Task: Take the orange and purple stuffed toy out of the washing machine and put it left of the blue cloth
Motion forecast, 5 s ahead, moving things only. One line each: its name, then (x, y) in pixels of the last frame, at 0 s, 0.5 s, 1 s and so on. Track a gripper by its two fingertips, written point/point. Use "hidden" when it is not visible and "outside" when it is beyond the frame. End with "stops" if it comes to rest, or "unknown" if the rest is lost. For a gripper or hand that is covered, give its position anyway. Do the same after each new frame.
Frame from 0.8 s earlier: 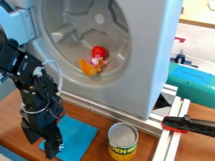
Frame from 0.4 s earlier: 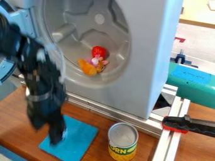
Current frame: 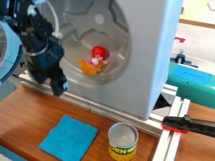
orange and purple stuffed toy: (93, 66) (93, 66) (93, 66) (93, 66) (91, 68) (82, 74) (68, 81) (43, 106) (18, 130) (12, 134) (19, 124)
black robot gripper: (40, 83)/(57, 96) (50, 58)/(67, 69) (61, 54)/(77, 64) (71, 59)/(87, 67) (78, 64)/(93, 71) (72, 69)/(85, 76) (60, 75)/(72, 83) (35, 99)/(47, 107) (10, 124)/(22, 131) (3, 129)/(17, 135) (7, 120)/(24, 125)

